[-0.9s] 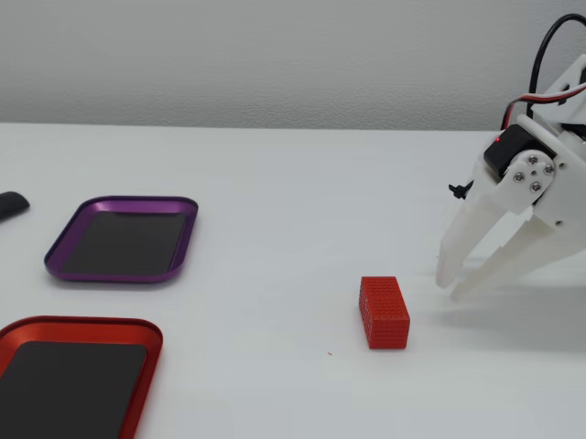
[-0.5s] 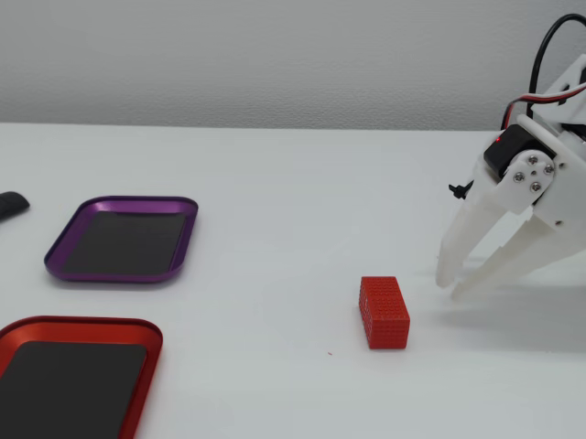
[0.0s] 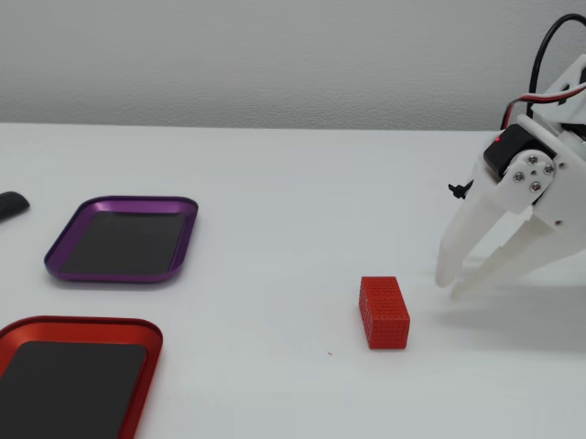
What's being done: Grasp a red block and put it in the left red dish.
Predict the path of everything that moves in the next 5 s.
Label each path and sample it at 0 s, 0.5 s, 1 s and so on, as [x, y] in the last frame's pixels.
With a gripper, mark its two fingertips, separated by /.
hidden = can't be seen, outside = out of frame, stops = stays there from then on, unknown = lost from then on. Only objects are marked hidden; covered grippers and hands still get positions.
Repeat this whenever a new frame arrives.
red block: [384, 312] [384, 312] [384, 312] [384, 312] [384, 312] [393, 309] [359, 218] [305, 141] [134, 319] [64, 401] [46, 395]
white robot gripper: [442, 284]/[454, 297] [415, 211]/[424, 229] [353, 215]/[445, 240] [330, 260]/[442, 278] [321, 319]/[427, 328] [364, 336]/[425, 334] [336, 236]/[381, 255] [280, 146]/[317, 198] [96, 334]/[151, 365] [19, 427]/[89, 437] [25, 397]/[99, 418]

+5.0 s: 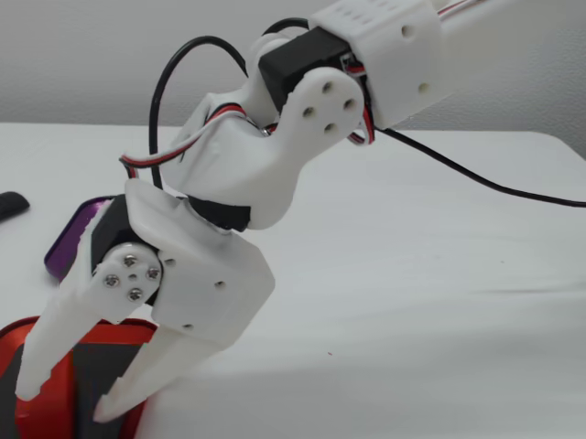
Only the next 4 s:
white robot gripper: [25, 397]/[99, 418] [48, 180]/[171, 247] [182, 37]/[300, 134] [303, 60]/[385, 145] [365, 159]/[416, 212] [427, 258]/[448, 279] [440, 279]/[454, 292] stops

